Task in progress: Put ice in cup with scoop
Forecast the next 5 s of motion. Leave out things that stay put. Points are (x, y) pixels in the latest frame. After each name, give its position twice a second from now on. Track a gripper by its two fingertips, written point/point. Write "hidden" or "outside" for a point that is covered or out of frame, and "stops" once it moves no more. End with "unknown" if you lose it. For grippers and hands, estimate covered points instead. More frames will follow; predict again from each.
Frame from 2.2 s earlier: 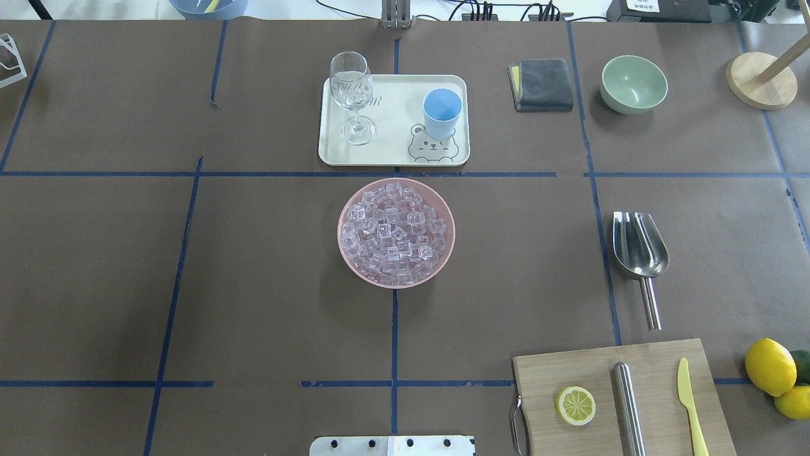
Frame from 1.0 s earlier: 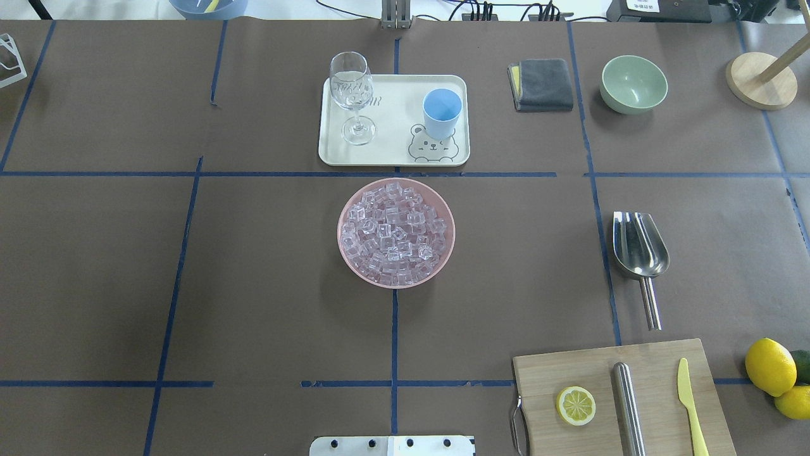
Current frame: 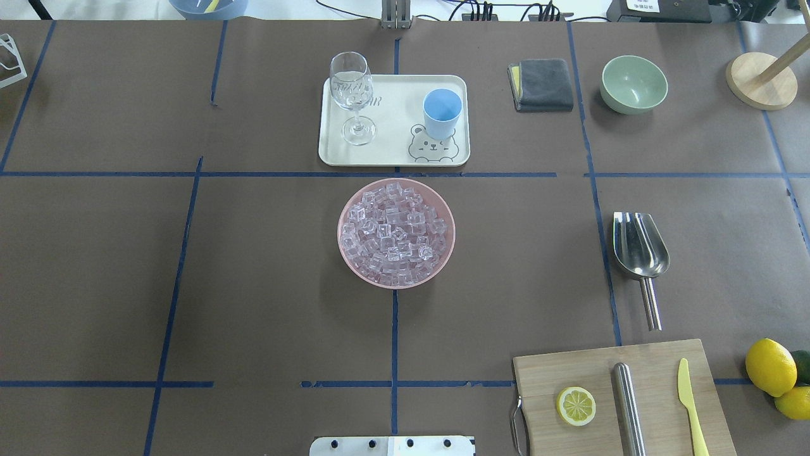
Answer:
robot's left gripper: outside (110, 141)/(117, 184) (211, 179)/(210, 223) (283, 218)/(281, 263) (331, 242)/(333, 287) (344, 241)/(347, 285) stops
robot's right gripper: outside (784, 187)/outside (728, 188)/(774, 183) (704, 192)/(753, 192) (705, 198)/(754, 199) (697, 215)/(747, 217) (672, 258)/(725, 260) (637, 292)/(688, 296) (620, 300)/(667, 302) (630, 306)/(649, 307) (630, 307)/(642, 307)

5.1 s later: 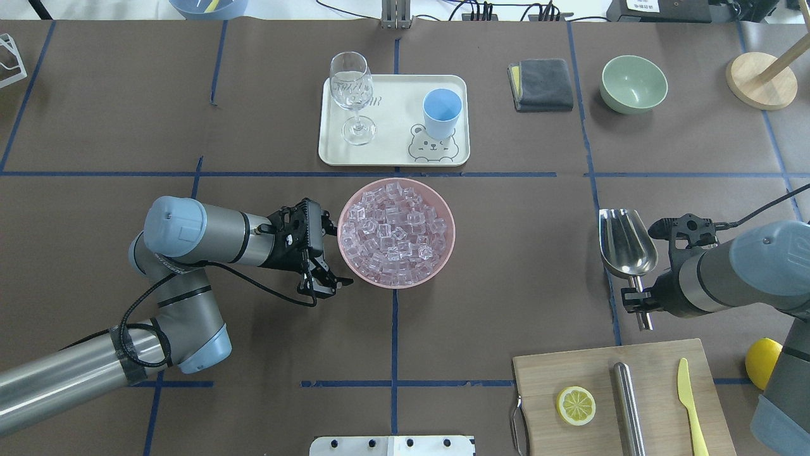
metal ice scoop: (629, 256) (608, 241) (580, 225) (539, 208) (500, 223) (461, 238) (448, 240) (440, 246) (433, 251) (419, 248) (411, 245)
robot's right gripper: (629, 307)/(641, 307) (625, 297)/(635, 293) (627, 265)/(634, 255) (591, 249)/(599, 238) (564, 262)/(572, 250) (522, 267)/(530, 254) (492, 270)/(500, 257) (481, 287)/(489, 274) (472, 298)/(480, 286) (458, 293)/(466, 281) (442, 282)/(451, 272)

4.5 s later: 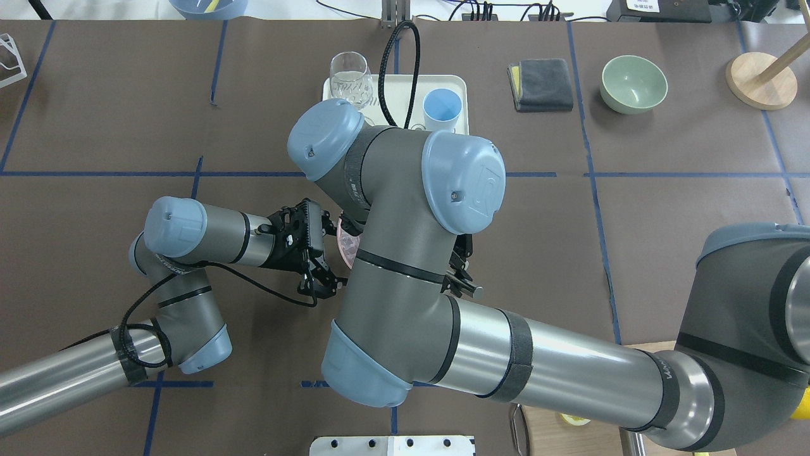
metal ice scoop: (419, 248) (411, 245) (405, 244) (402, 244) (406, 243) (413, 237) (423, 223) (445, 181) (463, 136) (474, 108) (483, 97)
robot's right gripper: (457, 292)/(465, 281) (442, 282)/(450, 271) (441, 276)/(449, 266) (452, 279)/(460, 269) (462, 282)/(471, 272) (468, 283)/(476, 274) (467, 275)/(477, 266) (482, 239)/(493, 231) (503, 184)/(514, 177) (509, 157)/(519, 150) (521, 145)/(531, 137)

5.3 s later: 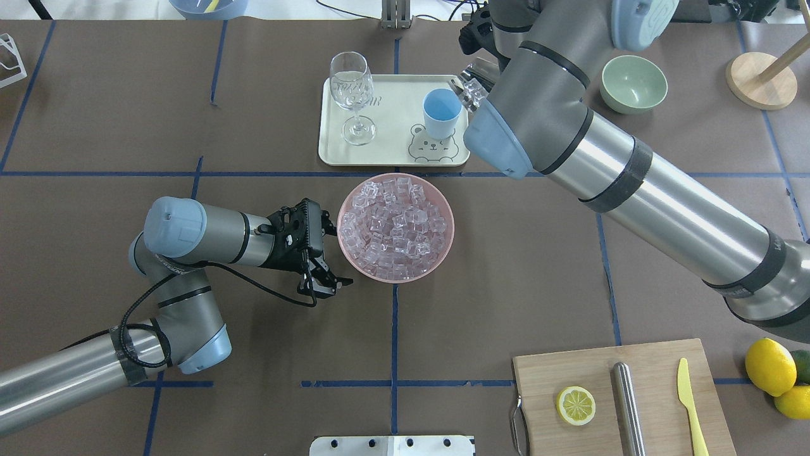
robot's right gripper: (529, 143)/(540, 136) (525, 138)/(535, 131) (530, 140)/(540, 132) (538, 143)/(547, 134) (538, 140)/(547, 131) (539, 139)/(548, 130) (540, 134)/(549, 125) (540, 133)/(548, 124) (539, 133)/(547, 123) (539, 129)/(549, 121) (571, 156)/(584, 151)

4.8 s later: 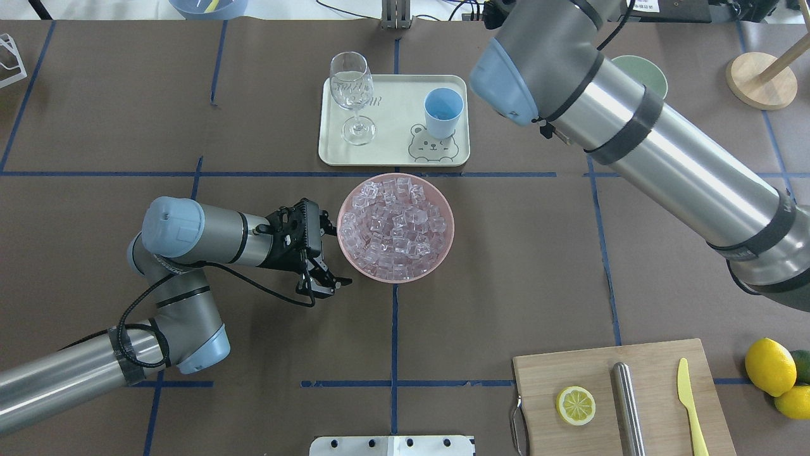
metal ice scoop: hidden (592, 137) (632, 179) (641, 214) (634, 233) (629, 242) stops
robot's right gripper: (549, 138)/(561, 132) (610, 187)/(624, 183) (646, 234)/(660, 233) (647, 273)/(660, 273) (632, 291)/(644, 291) (628, 297)/(640, 297) (626, 301)/(637, 301) (625, 301)/(637, 302) (627, 300)/(639, 300) (625, 295)/(641, 296) (595, 268)/(643, 271)

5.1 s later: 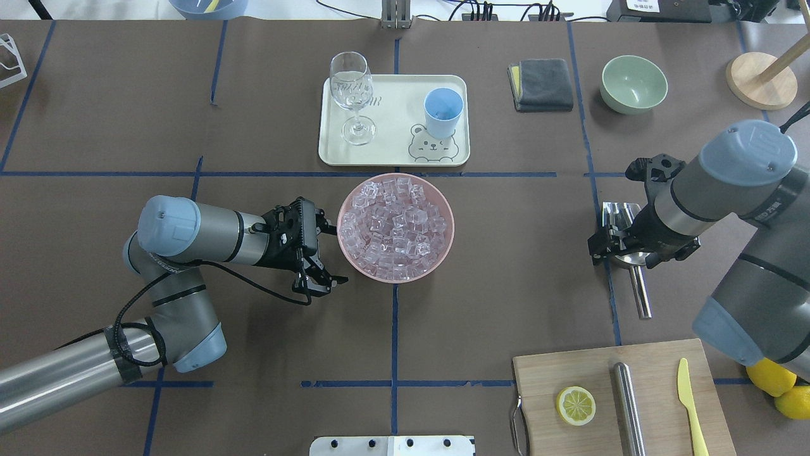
robot's left gripper: (339, 235)/(343, 279) (326, 212)/(331, 255) (267, 164)/(277, 206) (177, 114)/(188, 155) (16, 62)/(41, 94) outside outside outside outside stops
robot's right gripper: (596, 262)/(645, 265) (643, 213)/(691, 208) (752, 191)/(799, 177) outside outside stops

